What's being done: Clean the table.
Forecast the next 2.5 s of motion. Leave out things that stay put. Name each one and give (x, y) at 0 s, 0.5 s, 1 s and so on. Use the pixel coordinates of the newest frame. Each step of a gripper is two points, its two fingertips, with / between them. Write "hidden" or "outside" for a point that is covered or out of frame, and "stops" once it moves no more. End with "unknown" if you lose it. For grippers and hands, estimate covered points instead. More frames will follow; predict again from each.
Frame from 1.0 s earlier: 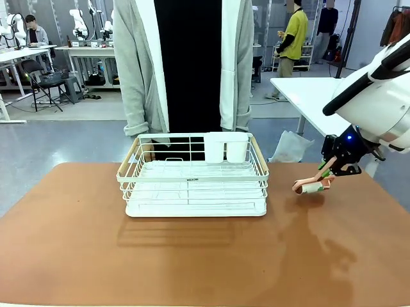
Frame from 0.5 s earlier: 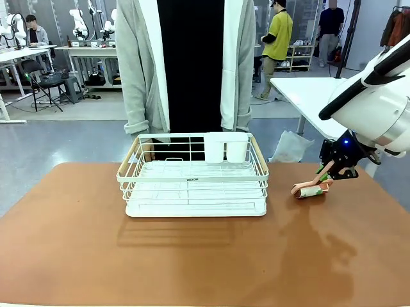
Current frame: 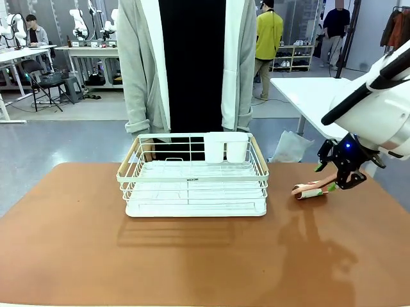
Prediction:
pink lint roller: (318, 187) (320, 198) stops
robot's right gripper: (330, 189)/(319, 172) (344, 198)/(323, 174) stops

